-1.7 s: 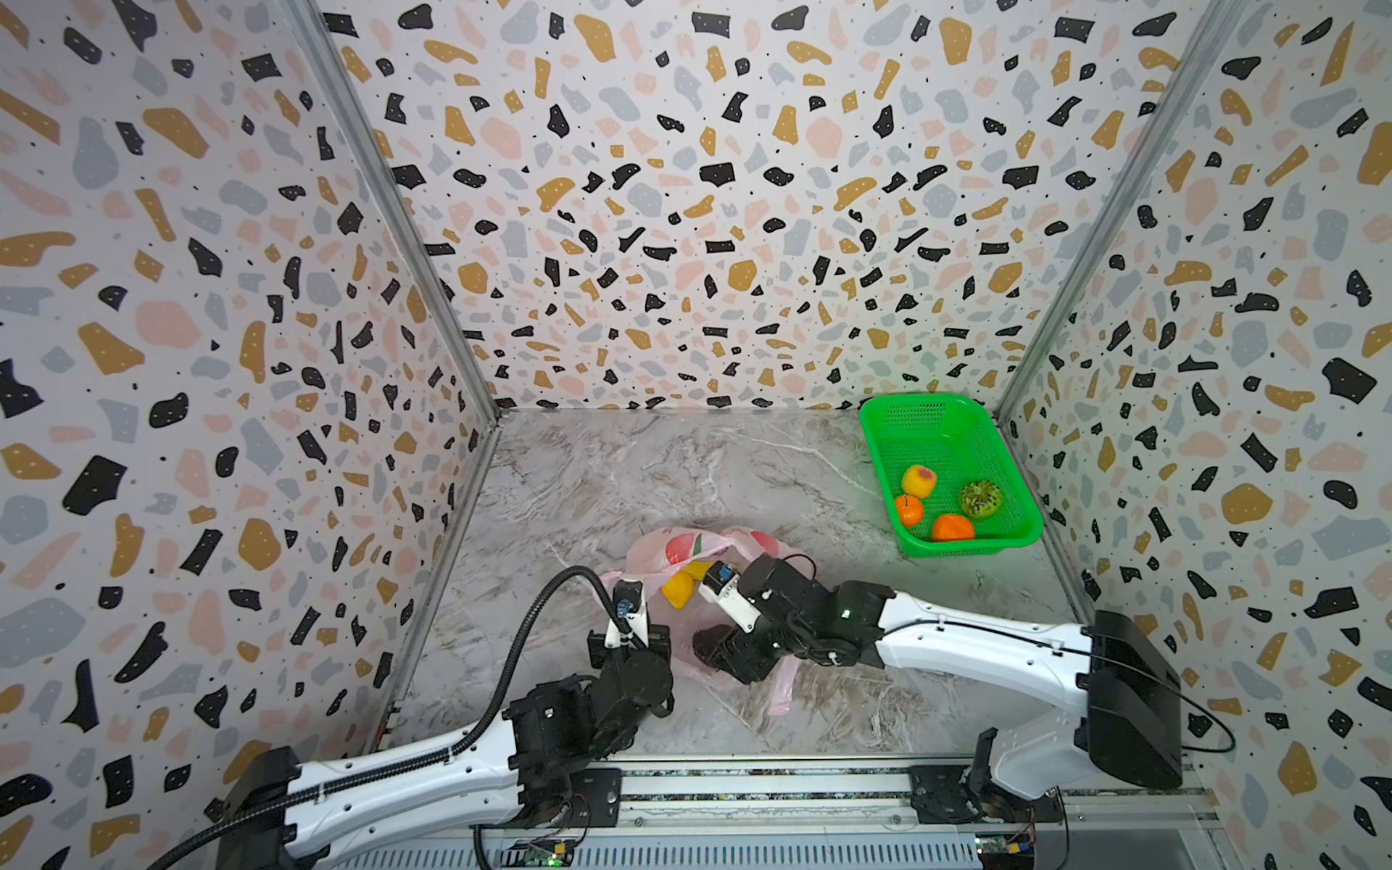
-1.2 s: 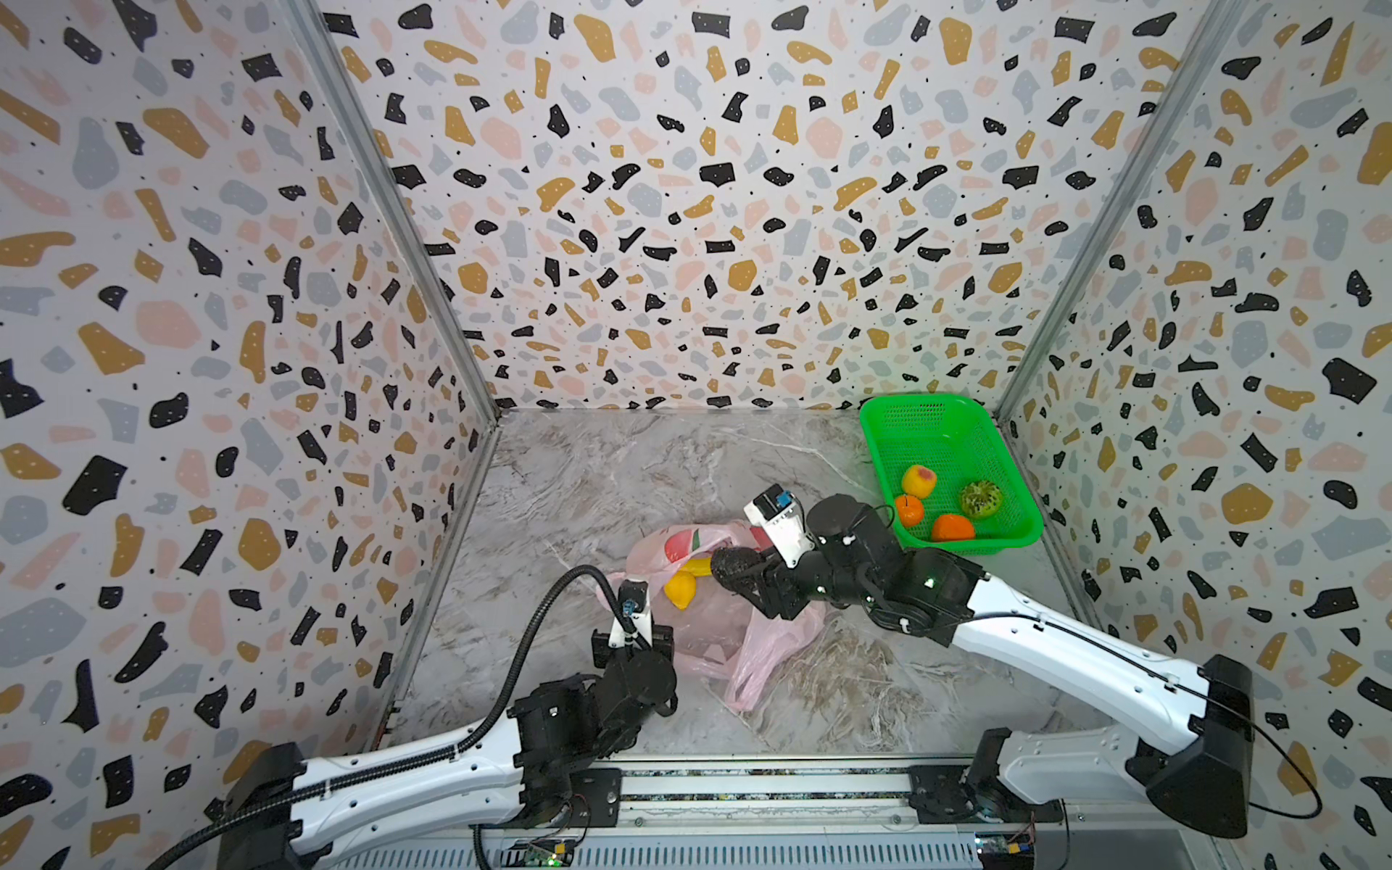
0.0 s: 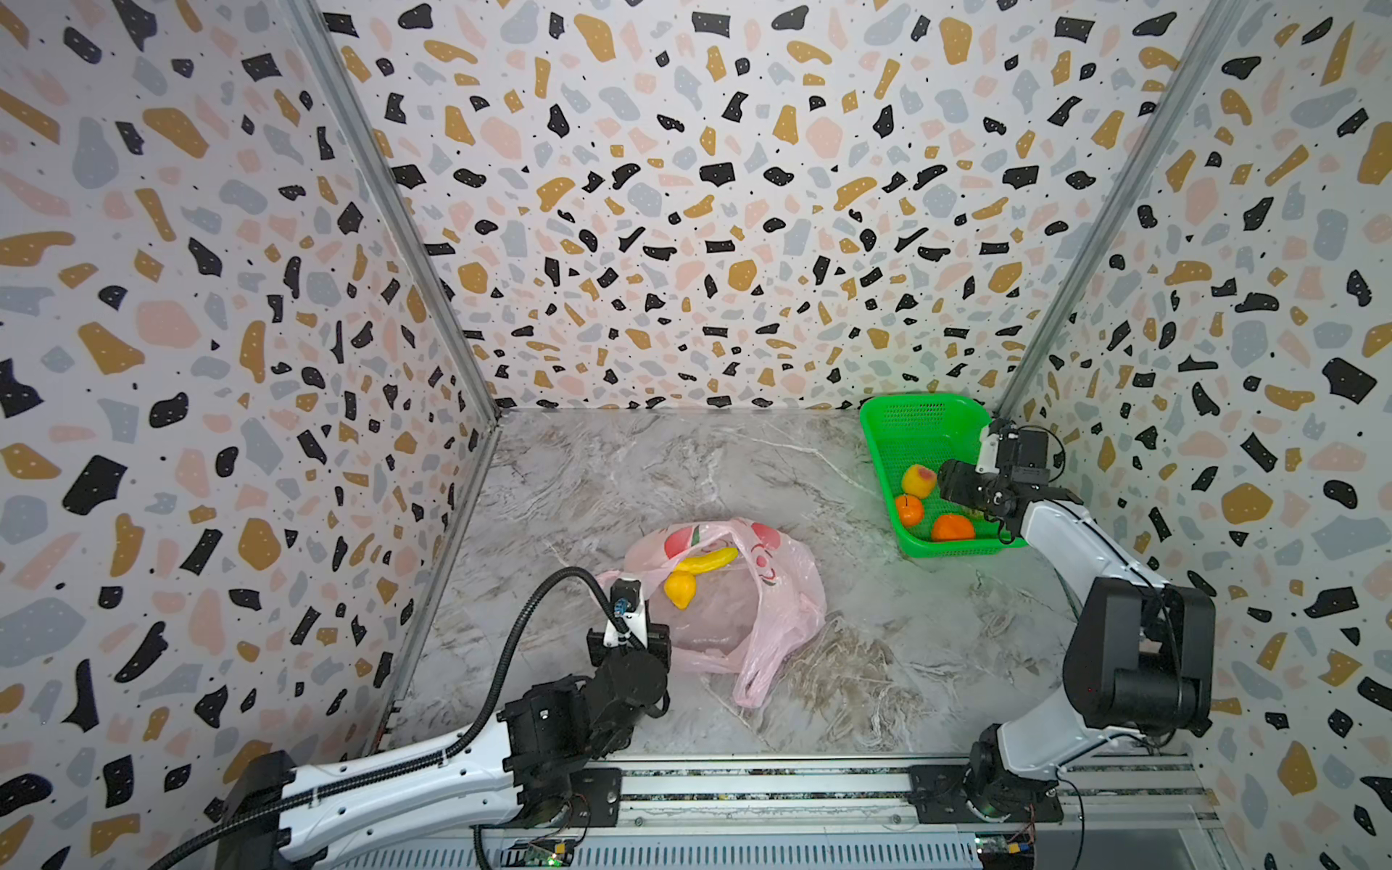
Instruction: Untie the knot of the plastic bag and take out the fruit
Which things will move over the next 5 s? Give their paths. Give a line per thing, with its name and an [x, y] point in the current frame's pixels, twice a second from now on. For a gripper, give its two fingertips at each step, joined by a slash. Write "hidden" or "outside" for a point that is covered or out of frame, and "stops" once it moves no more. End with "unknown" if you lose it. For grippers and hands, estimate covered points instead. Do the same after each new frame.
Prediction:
yellow-red peach: [920, 481] [909, 470] [900, 459] stops
right gripper: [944, 489]/[953, 461] [931, 502]/[942, 470] [929, 498]/[946, 461] [876, 518]/[883, 490] [767, 585]/[762, 563] [705, 628]/[697, 605] [721, 633]/[718, 607] [749, 641]/[751, 616] [725, 642]/[727, 616] stops

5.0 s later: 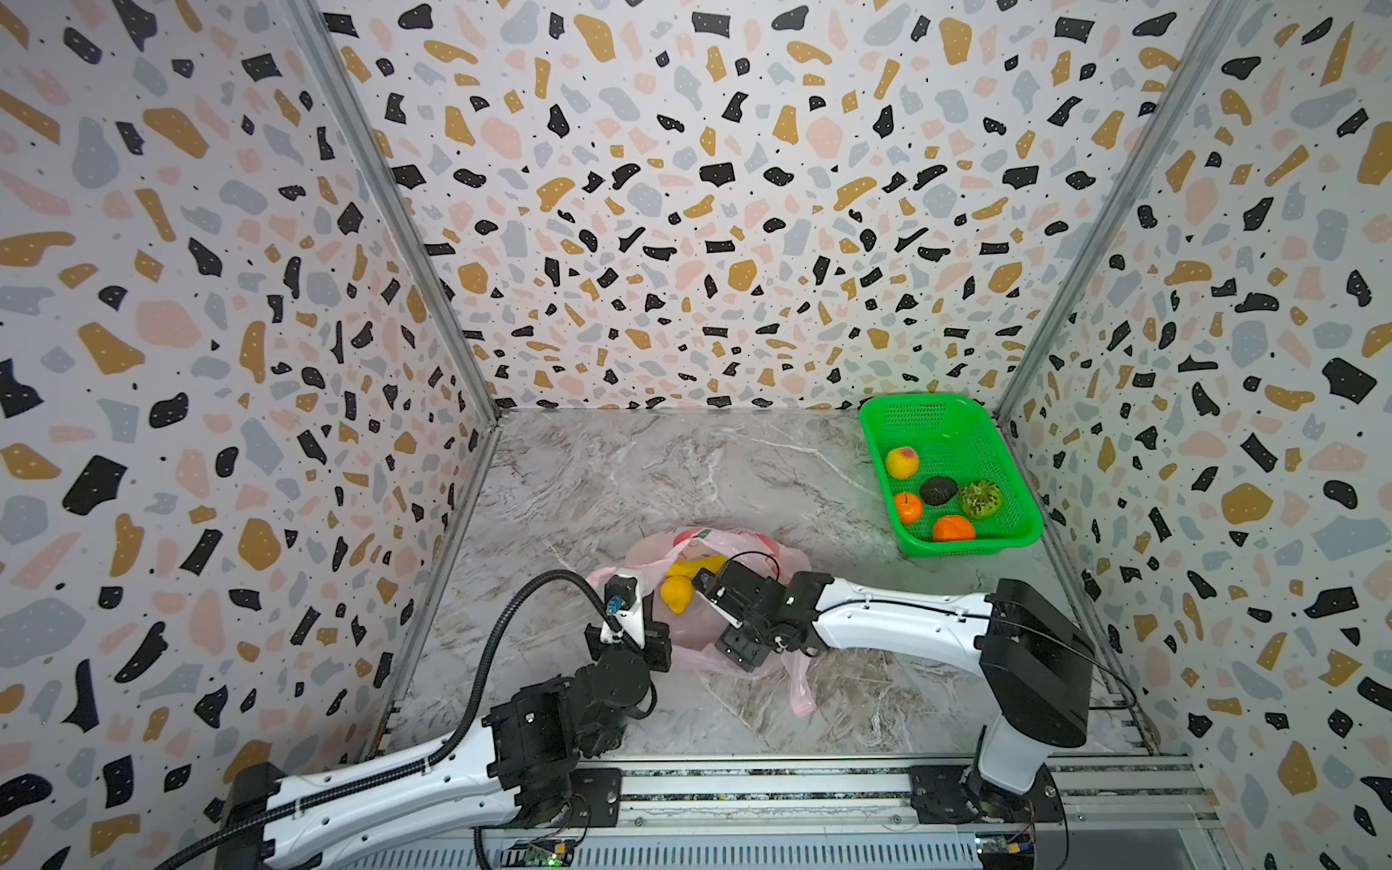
yellow lemon: [676, 592] [681, 589] [679, 589] [679, 589] [679, 595] [674, 594] [689, 606] [696, 625] [702, 645] [707, 611] [810, 487]
right gripper: [718, 648]/[722, 620] [685, 622]/[698, 596] [672, 620]/[689, 592] [670, 620]/[687, 592] [667, 619]/[689, 592] [670, 611]/[687, 587] [688, 624]/[704, 598] [697, 642]/[711, 615] [704, 662]/[715, 634] [707, 633]/[722, 609] [806, 507]/[826, 487]

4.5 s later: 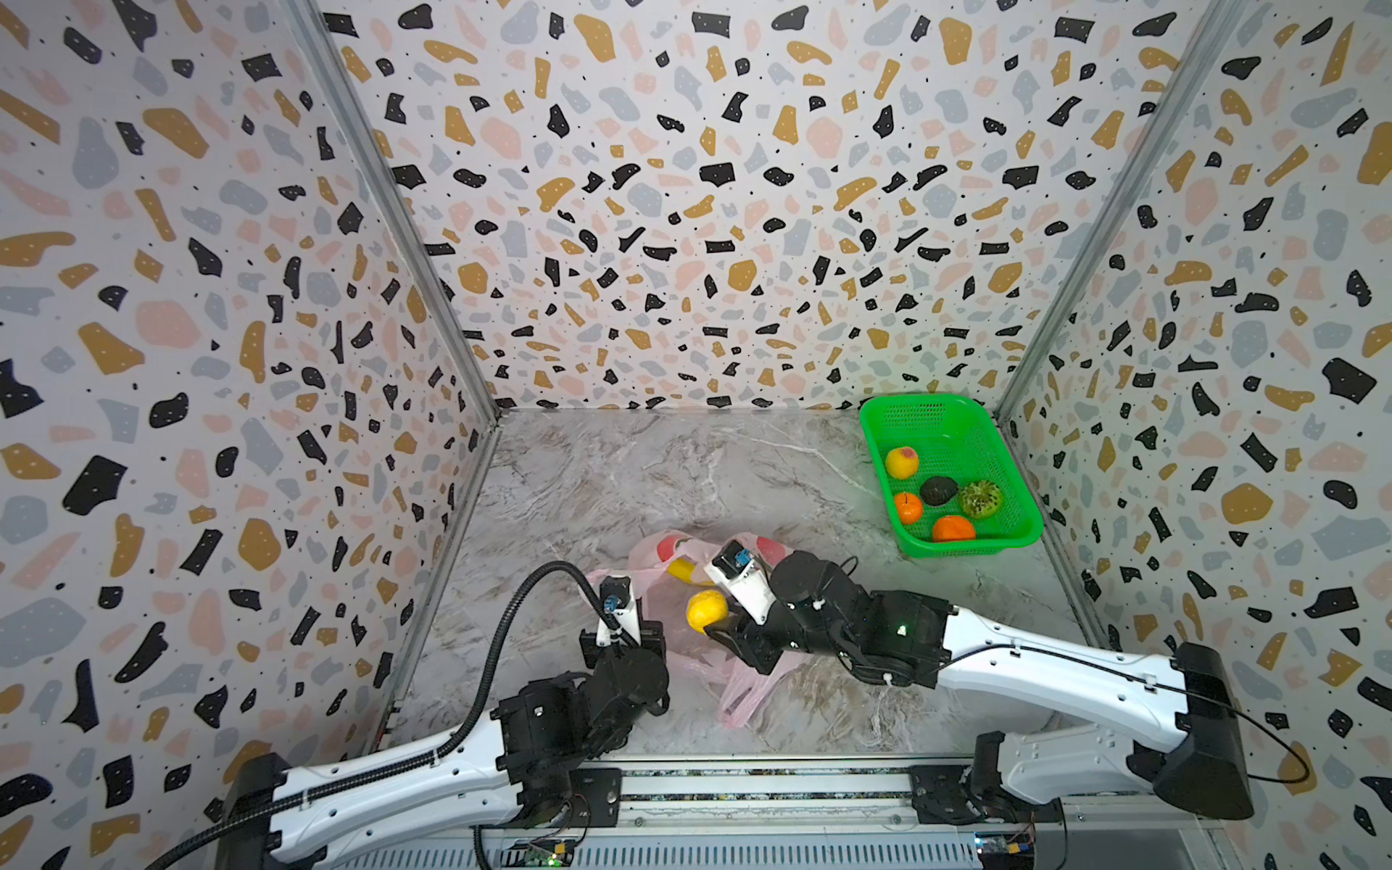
yellow lemon: [707, 609] [818, 478] [912, 468] [935, 456] [934, 451] [931, 459] stops
right gripper: [707, 631]/[722, 607] [813, 498]/[833, 478] [904, 482]/[921, 463] [928, 468]/[940, 445] [903, 475]/[909, 452] [861, 506]/[857, 483] [791, 572]/[779, 551] [712, 646]/[699, 628] [711, 643]/[698, 625] [730, 636]/[726, 614] [713, 664]/[711, 642]

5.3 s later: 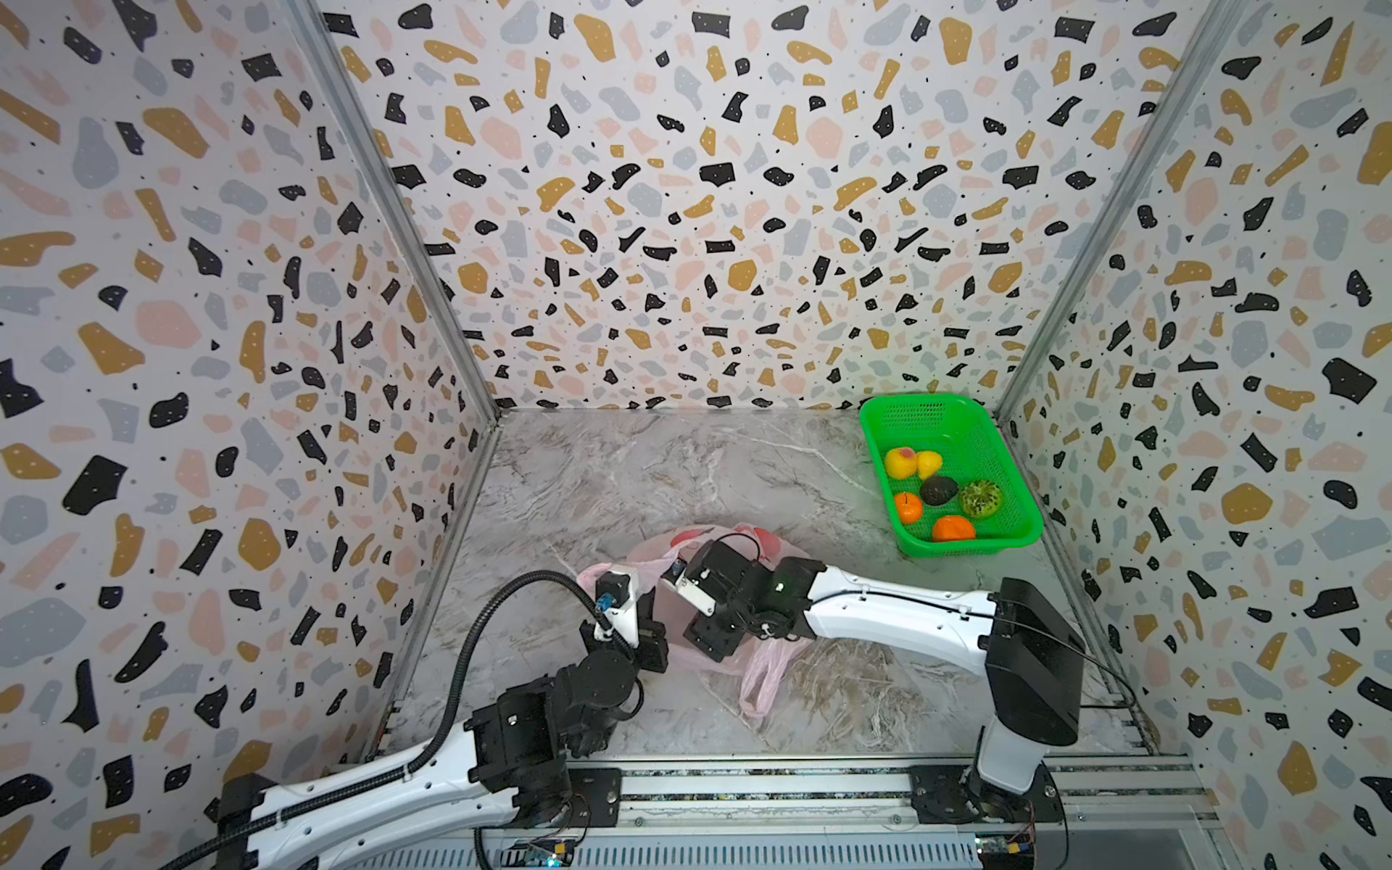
right gripper: [689, 644]/[692, 620] [692, 646]/[694, 620] [686, 636]/[690, 612] [683, 623]/[692, 599] [679, 618]/[688, 594] [679, 609]/[687, 587] [680, 603]/[688, 584] [687, 610]/[695, 591] [677, 604]/[687, 581] [667, 591]/[678, 568] [697, 603]/[706, 581]

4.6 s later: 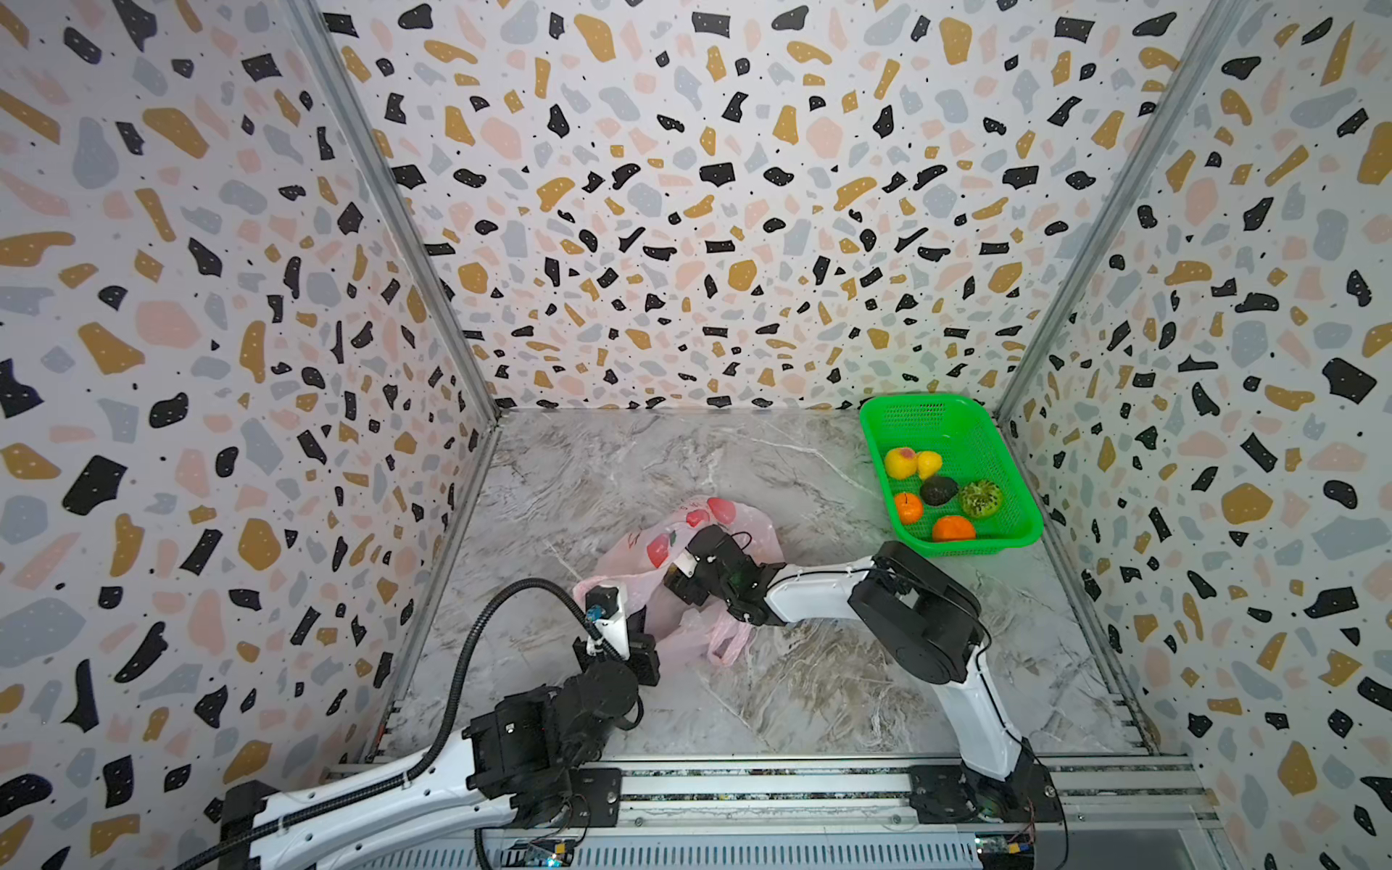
pink plastic bag: [689, 581] [715, 596] [739, 609] [756, 609] [752, 596] [749, 590] [750, 593] [748, 592] [748, 590] stops
yellow banana: hidden hidden [750, 590] [746, 592] [743, 581] [739, 576] [736, 580] [735, 583] [731, 589] [764, 530] [810, 478]
left gripper: [602, 602]/[611, 602] [619, 599]/[628, 599] [640, 595]/[649, 595] [671, 591]/[679, 591] [674, 587]/[683, 587] [673, 587]/[682, 587] [669, 587]/[678, 587] stops
right gripper: [666, 587]/[676, 565] [709, 609]/[716, 586] [742, 628]/[746, 603] [730, 628]/[738, 602] [720, 604]/[733, 581] [722, 593]/[735, 574] [725, 598]/[737, 581] [736, 605]/[747, 588] [747, 623]/[759, 608] [775, 573]/[789, 557] [813, 523]/[829, 508]

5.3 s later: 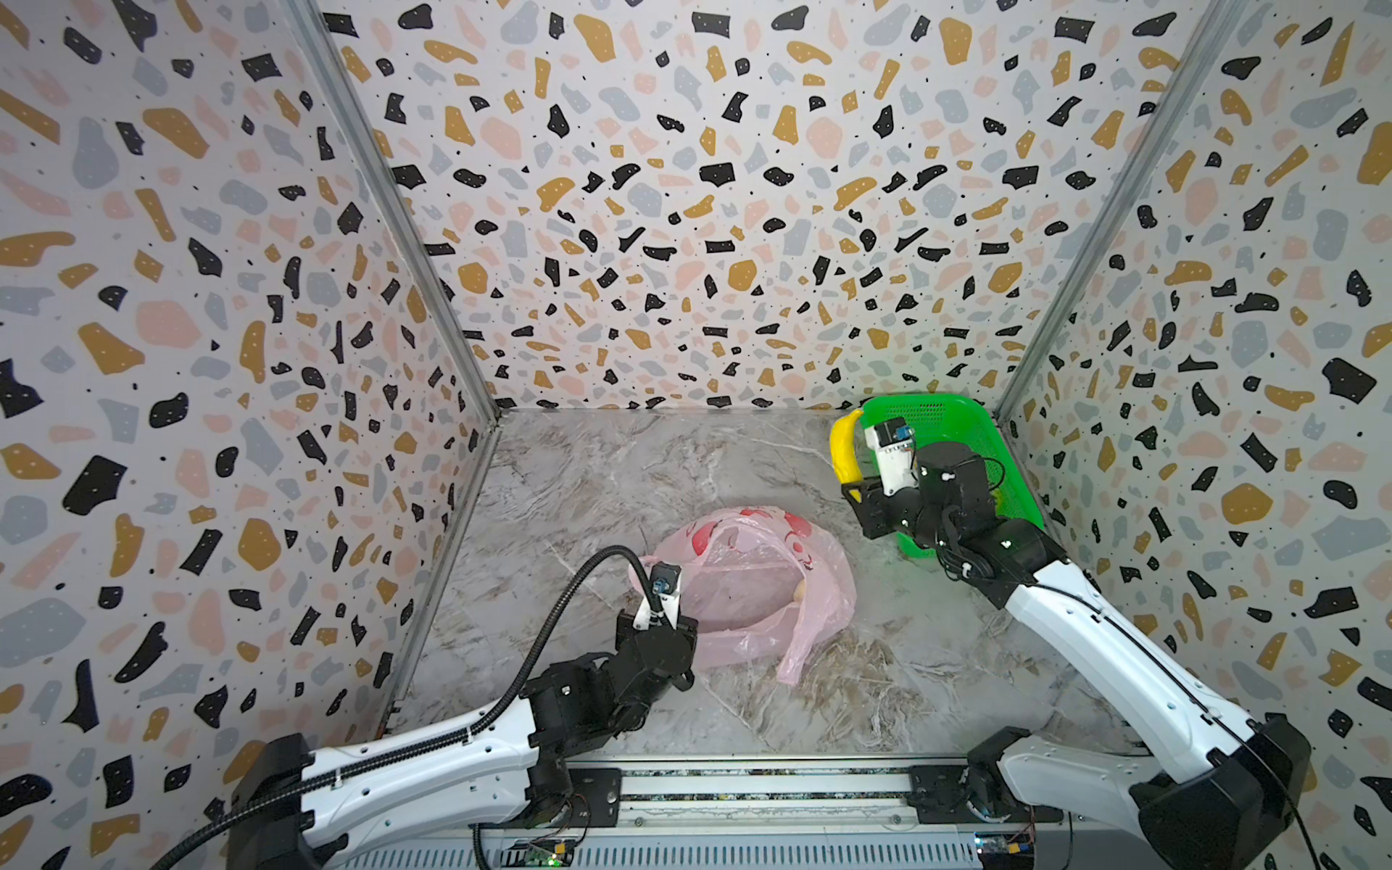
pink plastic bag: [753, 585] [753, 585] [754, 585] [756, 585] [757, 585] [755, 585] [748, 585] [748, 587] [758, 591] [773, 596] [786, 596]
yellow banana: [846, 450] hidden hidden hidden [942, 457] stops
left gripper: [659, 585]/[668, 585] [660, 584]/[669, 584] [661, 583]/[670, 583] [664, 582]/[673, 582] [668, 581]/[677, 581] [669, 580]/[677, 580] [661, 579]/[670, 579] [670, 586]/[679, 586] [694, 600]/[703, 600] [702, 605]/[711, 605] [684, 592]/[733, 611]
right gripper: [846, 496]/[861, 481] [879, 479]/[892, 460] [911, 461]/[923, 439] [912, 457]/[922, 432] [870, 485]/[874, 458] [767, 584]/[755, 564] [771, 598]/[768, 577] [771, 608]/[774, 587] [766, 608]/[771, 589] [785, 609]/[788, 591] [795, 605]/[797, 586]

